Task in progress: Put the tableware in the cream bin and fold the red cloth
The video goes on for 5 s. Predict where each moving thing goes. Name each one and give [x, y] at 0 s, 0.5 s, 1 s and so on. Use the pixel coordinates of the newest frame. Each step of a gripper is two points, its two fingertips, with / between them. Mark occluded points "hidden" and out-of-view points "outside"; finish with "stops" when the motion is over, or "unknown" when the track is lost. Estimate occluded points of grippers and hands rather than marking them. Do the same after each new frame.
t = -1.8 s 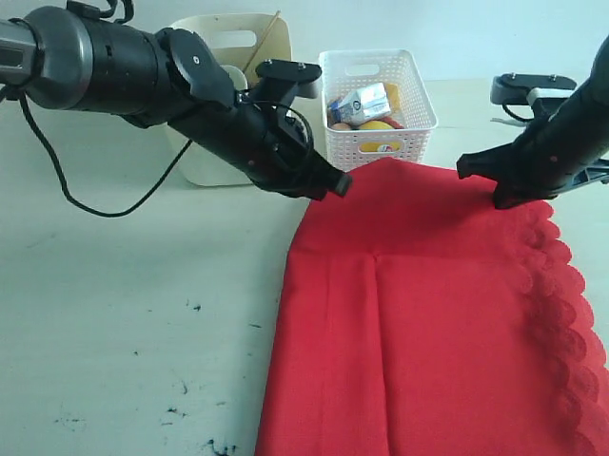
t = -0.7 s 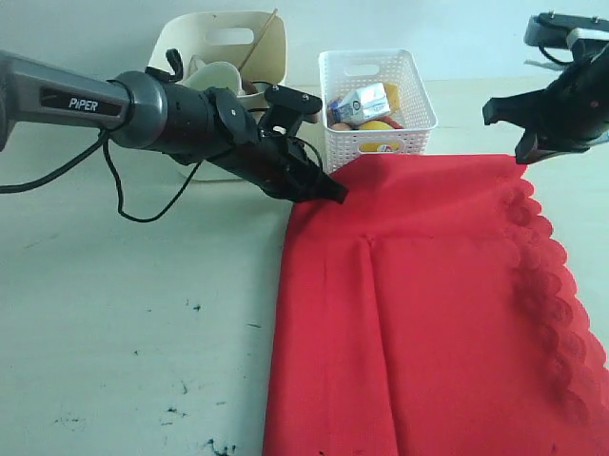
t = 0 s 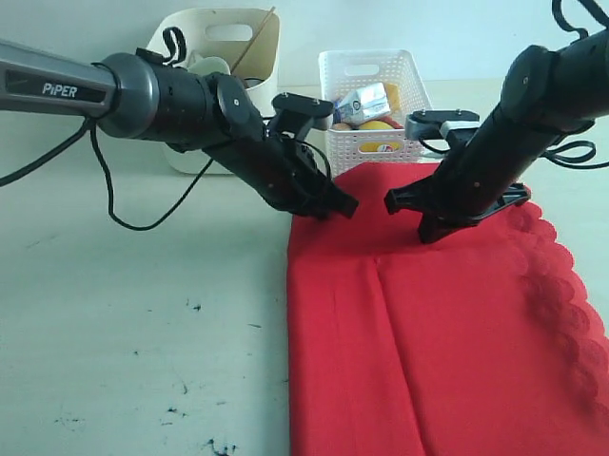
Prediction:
red scalloped cloth: [443, 325] [445, 325] [447, 325] [456, 325] [488, 325] [518, 321] [536, 302] [555, 282] [565, 265] [562, 257] [559, 258]
robot's left gripper: [349, 216]/[350, 216] [388, 215]/[388, 215] [361, 214]/[361, 214] [360, 204]/[361, 204] [331, 139]/[332, 139] [249, 50]/[250, 50] outside outside outside outside outside
robot's right gripper: [422, 236]/[423, 236] [427, 236]/[427, 236] [434, 243]/[434, 243] [445, 243]/[446, 243] [482, 249]/[482, 249] [543, 239]/[543, 239] [565, 222]/[565, 222] [601, 209]/[601, 209] [598, 196]/[599, 196] [594, 181]/[594, 181] [603, 160]/[604, 160]

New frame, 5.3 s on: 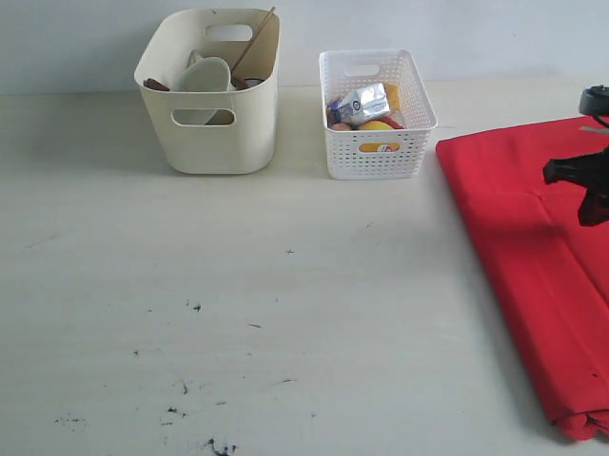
red scalloped cloth: [559, 258] [546, 211] [532, 170] [523, 157] stops
robot's right gripper: [585, 217]/[585, 217] [556, 198]/[556, 198] [517, 156]/[517, 157] [499, 142]/[499, 142] [539, 92]/[539, 92] outside outside stops

